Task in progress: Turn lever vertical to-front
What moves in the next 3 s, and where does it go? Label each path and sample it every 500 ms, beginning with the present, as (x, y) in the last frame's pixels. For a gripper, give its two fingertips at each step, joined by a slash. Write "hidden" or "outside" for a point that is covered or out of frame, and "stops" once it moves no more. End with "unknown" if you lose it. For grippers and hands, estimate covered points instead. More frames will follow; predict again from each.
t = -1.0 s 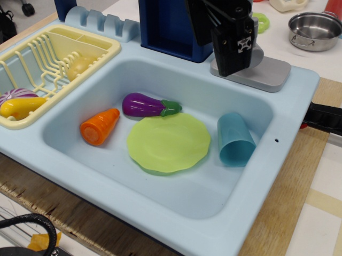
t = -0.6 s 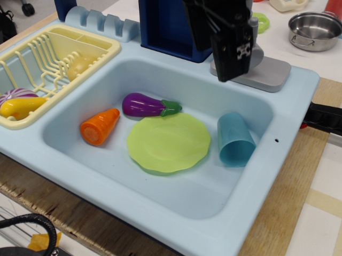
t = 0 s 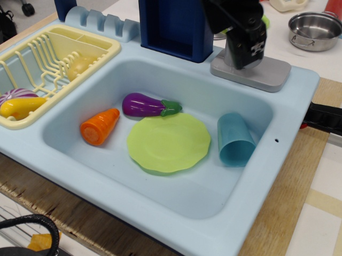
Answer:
grey faucet lever: (251, 47) (251, 47) (251, 47) (249, 48) (246, 51) (242, 55) (242, 55)
black robot gripper: (220, 32)/(248, 64) (243, 26)/(270, 50) (255, 44)/(274, 39) (250, 47)/(270, 43) (231, 60)/(250, 56) (211, 83)/(226, 80) (186, 123)/(201, 121)

